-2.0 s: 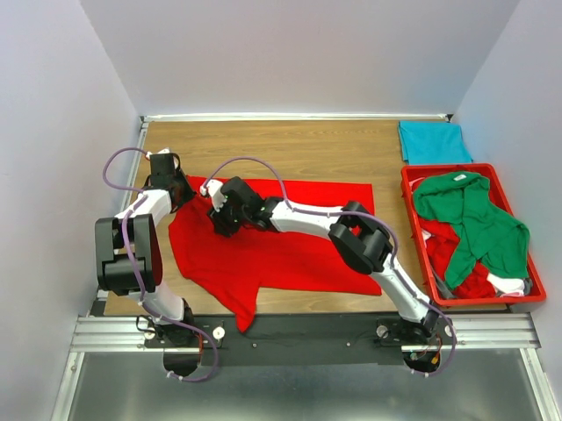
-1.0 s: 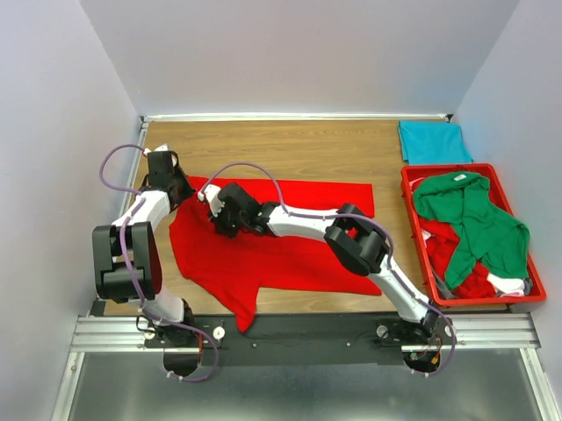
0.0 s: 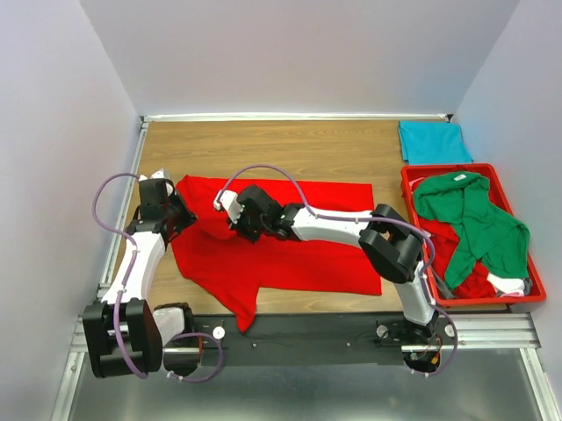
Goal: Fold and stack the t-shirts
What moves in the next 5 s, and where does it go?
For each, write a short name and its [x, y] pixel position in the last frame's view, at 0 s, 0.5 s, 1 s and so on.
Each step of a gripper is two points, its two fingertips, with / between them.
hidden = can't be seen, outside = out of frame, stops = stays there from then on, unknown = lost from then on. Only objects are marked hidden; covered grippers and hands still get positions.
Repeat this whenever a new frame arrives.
robot's left gripper: [196, 216]/[196, 216] [201, 226]/[201, 226] [206, 232]/[206, 232] [203, 239]/[210, 235] [185, 202]/[201, 193] [181, 195]/[195, 188] [186, 192]/[189, 191] [185, 193]/[187, 192] [180, 191]/[180, 191] [173, 189]/[182, 185] [196, 196]/[206, 192]
robot's right gripper: [238, 235]/[238, 235] [246, 232]/[246, 232] [253, 237]/[253, 237] [256, 242]/[258, 236] [295, 200]/[302, 195] [337, 191]/[345, 190] [342, 191]/[350, 191] [344, 195]/[352, 196] [355, 194]/[362, 196] [348, 187]/[355, 189] [344, 192]/[350, 194]

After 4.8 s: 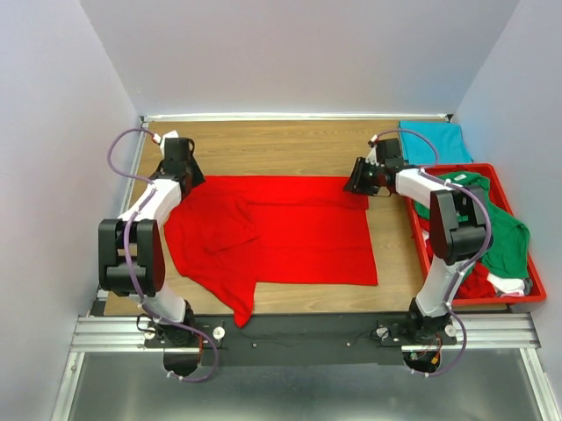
red t-shirt: [265, 233] [268, 227] [273, 206] [276, 195] [276, 195] [276, 195] [276, 195] [276, 195] [273, 198] stops
robot's left gripper: [187, 183]/[198, 178] [202, 193]/[212, 189] [210, 164]/[222, 159] [181, 187]/[199, 178] [171, 214]/[192, 203] [171, 212]/[192, 202] [171, 211]/[192, 201] [170, 211]/[191, 201] [160, 213]/[181, 202] [160, 214]/[181, 202] [174, 232]/[193, 221]
robot's right gripper: [344, 189]/[350, 191] [345, 186]/[351, 189] [351, 157]/[358, 160] [330, 174]/[340, 175] [268, 242]/[276, 237] [265, 238]/[272, 234] [267, 236]/[267, 236] [256, 239]/[256, 239] [216, 272]/[216, 272] [222, 285]/[228, 280] [313, 216]/[330, 213]

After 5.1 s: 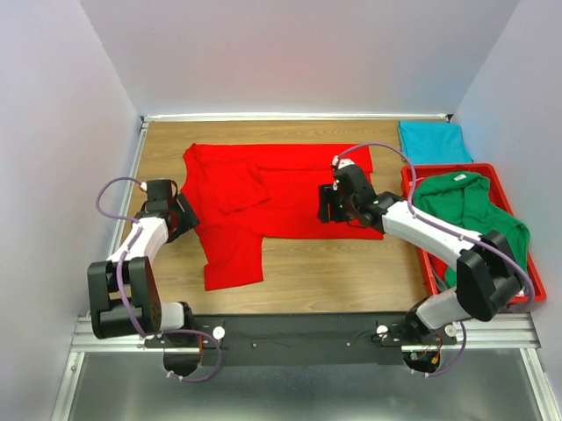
red t-shirt: [272, 201] [272, 201] [270, 202] [270, 202] [270, 202] [270, 202] [269, 201] [268, 196] [268, 187] [269, 182] [269, 182]
robot's left gripper: [176, 234]/[195, 224] [188, 234]/[204, 227] [195, 229]/[196, 229] [196, 230]/[196, 230] [195, 227]/[195, 227] [195, 227]/[195, 227] [194, 222]/[194, 222] [193, 203]/[193, 203] [195, 190]/[195, 190] [194, 183]/[194, 183] [195, 184]/[195, 184]
robot's right gripper: [318, 215]/[336, 212] [331, 215]/[349, 213] [337, 213]/[356, 211] [361, 218]/[378, 220] [370, 233]/[384, 237] [373, 235]/[383, 238] [377, 235]/[377, 235] [375, 204]/[375, 204] [375, 188]/[375, 188] [373, 181]/[373, 181] [372, 183]/[372, 183]

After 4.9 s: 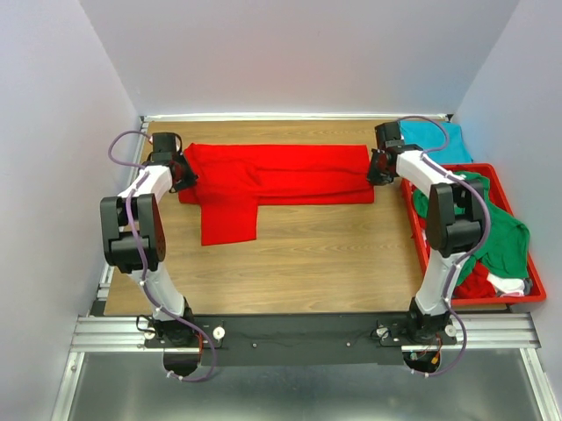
robot's left gripper: [194, 183]/[194, 183] [196, 186]/[196, 186] [177, 184]/[199, 173] [203, 229]/[224, 223] [216, 230]/[216, 230] [214, 188]/[214, 188] [223, 153]/[223, 153] [224, 138]/[224, 138] [217, 147]/[225, 145] [197, 165]/[213, 158] [202, 194]/[203, 193]
robot's right gripper: [372, 184]/[372, 184] [370, 185]/[370, 185] [360, 178]/[378, 182] [348, 191]/[366, 194] [348, 195]/[366, 198] [349, 195]/[366, 197] [349, 196]/[366, 198] [346, 193]/[360, 194] [316, 192]/[321, 192] [294, 196]/[297, 196] [287, 196]/[288, 195]

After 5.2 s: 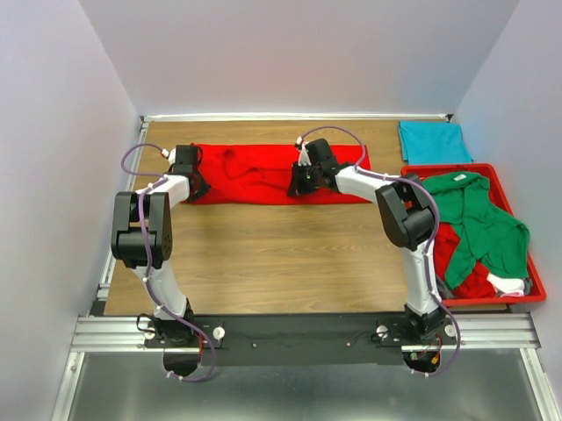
red t-shirt: [276, 175] [277, 174] [277, 174] [277, 180] [278, 194] stops
robot's left gripper: [201, 193]/[202, 192] [201, 193]/[202, 192] [198, 193]/[199, 192] [196, 197]/[198, 196] [180, 219]/[194, 210] [204, 178]/[220, 169] [182, 175]/[202, 165] [173, 182]/[194, 173] [174, 182]/[194, 173] [175, 183]/[195, 174] [181, 184]/[201, 175]
robot's right gripper: [288, 194]/[289, 194] [309, 174]/[310, 174] [341, 173]/[347, 174] [355, 197]/[363, 200] [362, 211]/[375, 215] [289, 200]/[301, 196] [243, 192]/[251, 186] [223, 198]/[228, 193] [228, 198]/[233, 193] [231, 195]/[231, 195] [233, 187]/[233, 187]

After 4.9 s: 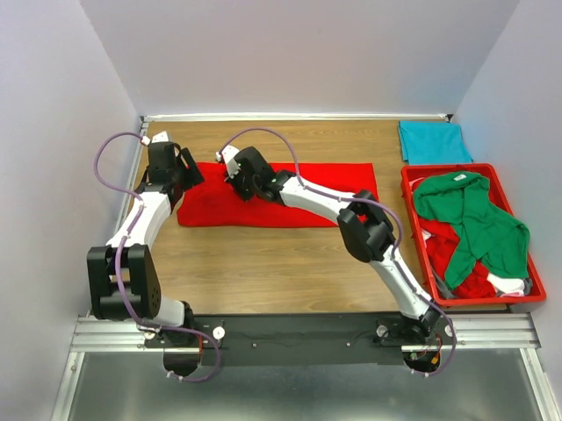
robot's left gripper: [179, 184]/[199, 175] [202, 188]/[220, 176] [216, 189]/[228, 175] [220, 178]/[228, 167] [225, 174]/[229, 169] [217, 165]/[220, 163] [211, 169]/[211, 169] [205, 181]/[213, 175] [196, 171]/[207, 163] [212, 203]/[223, 196] [218, 179]/[229, 174]
robot's right gripper: [234, 193]/[234, 193] [233, 184]/[233, 184] [233, 185]/[233, 185] [233, 185]/[233, 185] [235, 187]/[235, 187] [237, 191]/[237, 191] [240, 194]/[240, 194] [242, 203]/[245, 200] [280, 183]/[287, 177] [321, 208]/[331, 205] [306, 245]/[317, 242]

